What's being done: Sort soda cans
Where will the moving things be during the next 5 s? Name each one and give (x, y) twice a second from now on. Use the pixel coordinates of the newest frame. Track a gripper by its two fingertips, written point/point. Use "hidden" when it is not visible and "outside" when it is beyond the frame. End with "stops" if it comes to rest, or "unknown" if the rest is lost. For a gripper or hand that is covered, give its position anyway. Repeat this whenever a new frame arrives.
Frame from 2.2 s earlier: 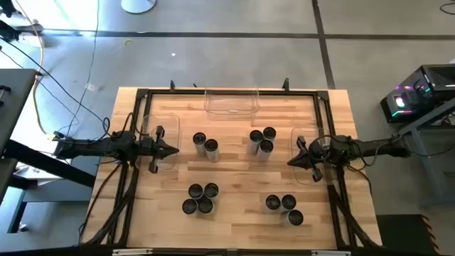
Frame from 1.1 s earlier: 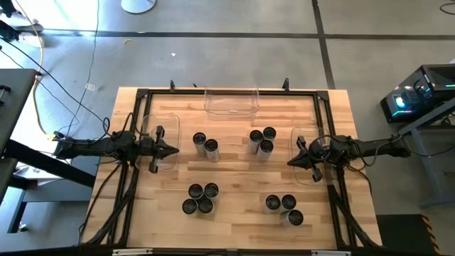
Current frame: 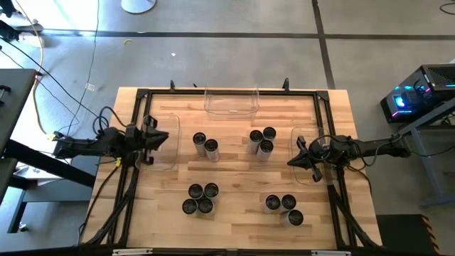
silver can with black top: (200, 144) (200, 144) (200, 144) (200, 144) (200, 144) (200, 144) (200, 144) (200, 144) (197, 138) (180, 135) (161, 142)
robot's left gripper: (169, 133)/(169, 136) (187, 125)/(187, 141) (201, 135)/(199, 152) (202, 136)/(201, 151) (203, 134)/(203, 149) (201, 128)/(203, 143) (201, 130)/(203, 144) (202, 133)/(204, 147) (200, 133)/(202, 144) (181, 119)/(182, 132) (161, 139)/(161, 152)

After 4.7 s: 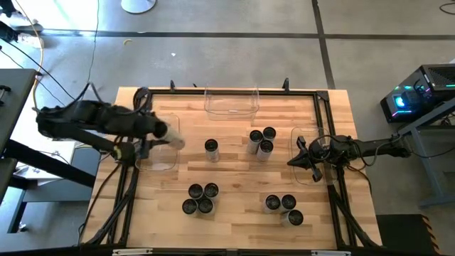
silver can with black top: (170, 136) (156, 146) (159, 153) (161, 155) (162, 156) (163, 156) (163, 156) (165, 156) (166, 156) (163, 156) (161, 149)
robot's left gripper: (170, 127)/(169, 141) (161, 141)/(161, 154) (165, 146)/(166, 158) (166, 146)/(168, 158) (167, 145)/(170, 157) (167, 146)/(170, 160) (161, 143)/(164, 157) (155, 138)/(161, 151) (159, 147)/(167, 158) (160, 150)/(169, 160) (162, 148)/(168, 156)

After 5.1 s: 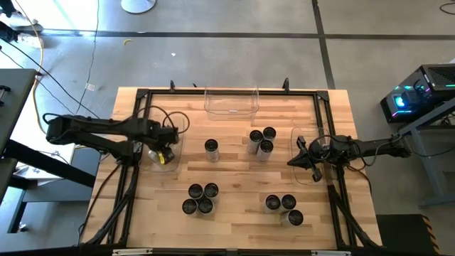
silver can with black top: (161, 148) (175, 127) (191, 140) (198, 142) (199, 139) (197, 136) (196, 134) (197, 133) (200, 130) (209, 116) (227, 122)
robot's left gripper: (160, 142)/(166, 151) (173, 126)/(178, 136) (189, 137)/(192, 149) (195, 138)/(197, 150) (195, 135)/(197, 148) (195, 134)/(196, 146) (193, 129)/(194, 142) (193, 128)/(194, 141) (193, 127)/(194, 141) (177, 115)/(182, 130) (182, 120)/(187, 135)
robot's right gripper: (287, 164)/(287, 164) (287, 164)/(287, 164) (288, 162)/(288, 162) (303, 156)/(303, 156) (251, 154)/(251, 153) (235, 145)/(235, 137) (217, 140)/(218, 124) (207, 141)/(208, 125) (202, 140)/(203, 127) (211, 124)/(216, 111) (233, 136)/(241, 127)

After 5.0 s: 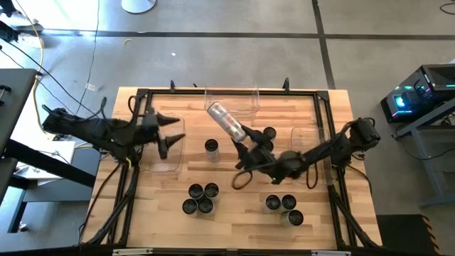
silver can with black top: (227, 122) (216, 134) (212, 139) (211, 141) (211, 140) (211, 139) (210, 140) (210, 140) (198, 132) (187, 123) (161, 137)
robot's left gripper: (182, 120)/(187, 135) (196, 122)/(196, 134) (199, 124)/(194, 136) (203, 131)/(198, 141) (204, 128)/(200, 136) (204, 129)/(199, 134) (203, 131)/(197, 135) (202, 132)/(198, 135) (202, 131)/(198, 135) (189, 119)/(186, 130) (155, 131)/(154, 143)
robot's right gripper: (233, 136)/(241, 127) (224, 149)/(230, 143) (221, 154)/(226, 147) (220, 151)/(225, 144) (220, 150)/(225, 143) (220, 151)/(224, 144) (220, 152)/(223, 145) (219, 152)/(223, 146) (220, 152)/(225, 142) (228, 151)/(236, 139) (231, 173)/(242, 156)

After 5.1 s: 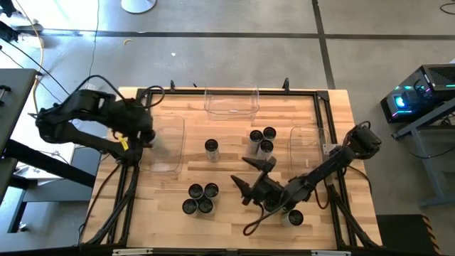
silver can with black top: (154, 143) (152, 148) (154, 157) (155, 158) (156, 159) stops
robot's left gripper: (154, 132)/(154, 145) (153, 145)/(152, 157) (155, 151)/(154, 163) (155, 151)/(154, 164) (152, 146)/(153, 159) (155, 151)/(156, 163) (154, 153)/(155, 166) (153, 149)/(153, 164) (160, 125)/(163, 141) (188, 121)/(193, 139) (192, 127)/(197, 143)
robot's right gripper: (231, 175)/(242, 158) (231, 175)/(242, 158) (231, 175)/(242, 158) (231, 175)/(242, 158) (232, 173)/(242, 156) (232, 173)/(242, 156) (231, 171)/(242, 155) (230, 171)/(242, 154) (230, 175)/(233, 154) (242, 143)/(252, 128) (249, 139)/(258, 125)

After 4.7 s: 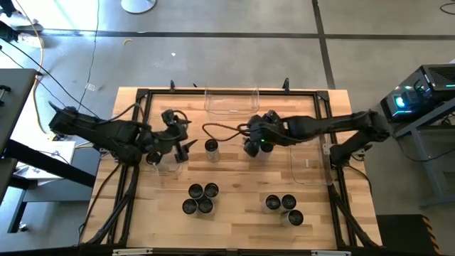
silver can with black top: (255, 142) (255, 142) (255, 142) (249, 146) (238, 175) stops
robot's left gripper: (192, 122)/(197, 139) (191, 128)/(196, 145) (188, 129)/(195, 145) (187, 127)/(193, 143) (187, 129)/(193, 146) (187, 130)/(193, 146) (194, 136)/(198, 153) (232, 170)/(228, 189) (243, 168)/(239, 184) (241, 168)/(237, 184) (240, 169)/(236, 182)
robot's right gripper: (244, 138)/(254, 124) (250, 141)/(260, 127) (249, 145)/(257, 132) (239, 150)/(243, 139) (235, 183)/(235, 170) (234, 186)/(234, 169) (237, 183)/(235, 164) (256, 178)/(263, 161) stops

